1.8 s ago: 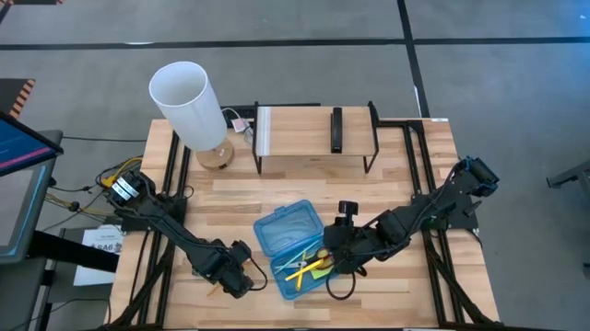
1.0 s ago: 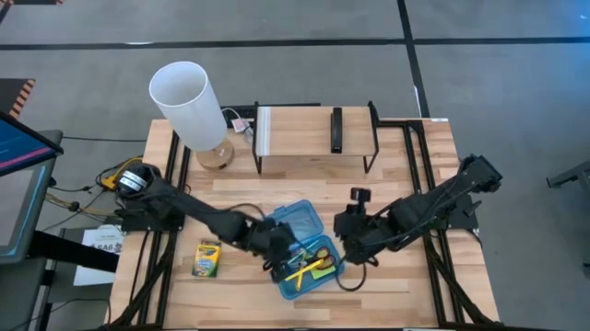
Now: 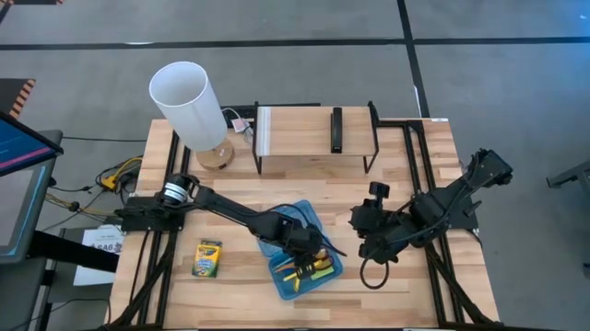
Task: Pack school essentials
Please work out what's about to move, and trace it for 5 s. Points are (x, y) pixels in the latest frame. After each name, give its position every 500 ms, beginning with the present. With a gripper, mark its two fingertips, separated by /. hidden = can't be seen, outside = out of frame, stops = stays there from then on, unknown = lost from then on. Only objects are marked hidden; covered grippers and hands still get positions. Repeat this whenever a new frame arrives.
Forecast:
yellow crayon box: (206, 258) (206, 258) (207, 258) (207, 259) (207, 259) (210, 259) (220, 257) (230, 256) (239, 255) stops
robot's left gripper: (309, 255)/(310, 257) (300, 246)/(301, 257) (242, 244)/(246, 253) (209, 252)/(214, 259) (185, 253)/(191, 260) (189, 257)/(194, 264) (205, 254)/(209, 262) (221, 253)/(224, 261) (227, 252)/(230, 261) stops
robot's right gripper: (350, 221)/(352, 209) (349, 221)/(351, 209) (340, 226)/(342, 214) (324, 232)/(325, 219) (304, 255)/(302, 244) (285, 261)/(283, 251) (273, 257)/(271, 247) (263, 260)/(261, 250) (255, 258)/(253, 248) (260, 254)/(258, 245) (269, 240)/(269, 232)

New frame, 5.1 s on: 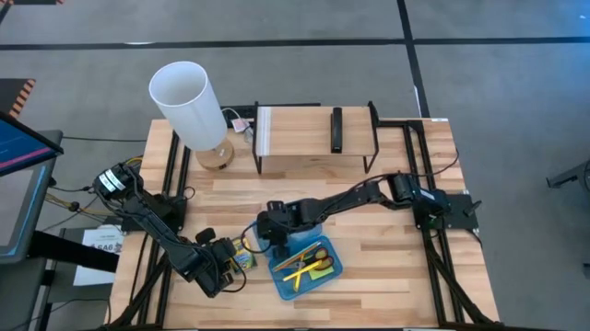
blue plastic pencil case: (298, 250) (301, 248) (305, 246) stops
yellow crayon box: (240, 255) (240, 255) (240, 255) (240, 255) (240, 255) (240, 255) (240, 255) (244, 253) (248, 254) (257, 258) (277, 264)
robot's left gripper: (227, 252)/(230, 260) (227, 251)/(231, 260) (227, 251)/(231, 259) (227, 251)/(230, 259) (227, 251)/(230, 259) (227, 250)/(230, 259) (227, 250)/(231, 258) (233, 248)/(237, 257) (236, 249)/(239, 257) (245, 248)/(248, 257) (268, 249)/(271, 259)
robot's right gripper: (268, 240)/(267, 232) (259, 257)/(258, 248) (267, 261)/(266, 253) (278, 245)/(277, 237) (273, 245)/(272, 237) (260, 250)/(259, 241) (259, 251)/(258, 243) (258, 252)/(257, 244) (258, 252)/(257, 243) (269, 257)/(268, 248) (289, 263)/(288, 254)

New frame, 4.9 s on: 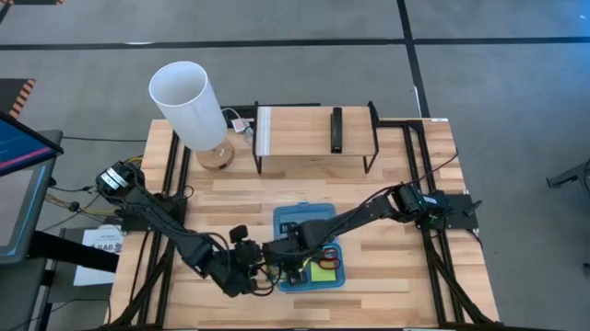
yellow crayon box: (275, 265) (288, 263) (293, 264) (293, 264) (293, 264) (293, 264) (293, 269) stops
robot's left gripper: (265, 250)/(267, 259) (278, 257)/(280, 267) (276, 257)/(278, 267) (269, 248)/(271, 258) (291, 255)/(291, 266) (270, 234)/(270, 245) (261, 230)/(261, 241) (263, 228)/(263, 238) (260, 227)/(262, 235) (272, 228)/(275, 235) (275, 221)/(276, 223)
robot's right gripper: (285, 263)/(284, 255) (305, 262)/(304, 253) (314, 255)/(313, 247) (308, 257)/(308, 249) (305, 238)/(305, 230) (294, 241)/(294, 233) (288, 248)/(287, 241) (294, 254)/(293, 247) (334, 223)/(336, 217) (345, 227)/(347, 221) (336, 224)/(337, 220)

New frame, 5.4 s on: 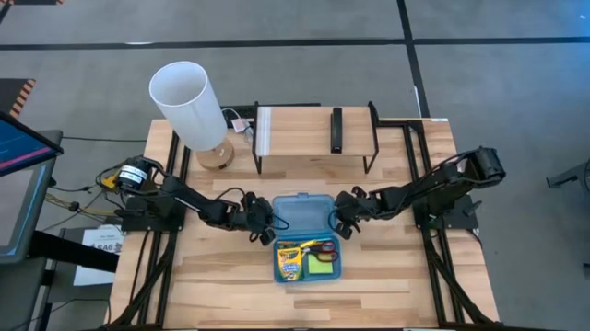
blue plastic pencil case: (305, 237) (304, 239) (302, 238) (296, 241) (295, 251) (291, 265) stops
yellow crayon box: (289, 264) (289, 268) (288, 266) (276, 261) (269, 262) (270, 263) (271, 261) stops
orange wooden pencil: (304, 243) (303, 245) (301, 244) (294, 246) (292, 253) hidden hidden hidden hidden hidden hidden
robot's left gripper: (275, 214)/(276, 216) (274, 209)/(275, 211) (271, 207)/(272, 209) (268, 204)/(269, 206) (271, 208)/(272, 210) (270, 226)/(270, 229) (267, 237)/(267, 240) (264, 259)/(264, 262) (269, 272)/(269, 275) stops
robot's right gripper: (333, 217)/(335, 213) (329, 216)/(331, 212) (326, 213)/(328, 208) (321, 216)/(323, 211) (317, 220)/(318, 215) (315, 234)/(314, 228) (299, 265)/(298, 259) (293, 277)/(292, 271) (300, 290)/(299, 285) (305, 293)/(304, 288) (308, 289)/(307, 283)

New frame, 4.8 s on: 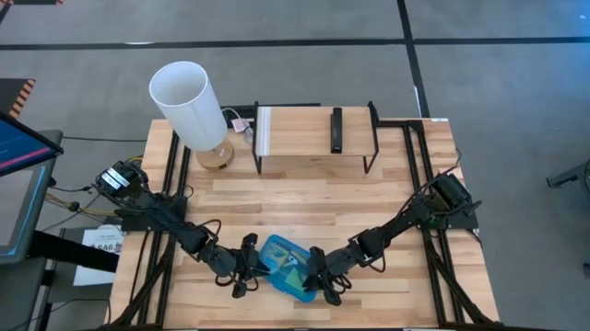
blue plastic pencil case: (289, 268) (289, 268) (293, 260) (296, 250) stops
robot's left gripper: (270, 272)/(270, 274) (268, 268)/(268, 270) (270, 266)/(270, 268) (272, 266)/(272, 269) (263, 263)/(262, 266) (244, 246)/(243, 249) (242, 215)/(241, 218) (215, 198)/(215, 198) (212, 199)/(212, 199) (222, 208)/(222, 208) (224, 215)/(224, 215)
robot's right gripper: (307, 292)/(305, 287) (309, 287)/(308, 281) (313, 273)/(312, 268) (316, 261)/(316, 256) (316, 256)/(314, 250) (330, 233)/(329, 227) (342, 224)/(341, 217) (360, 207)/(359, 200) (372, 199)/(371, 193) stops

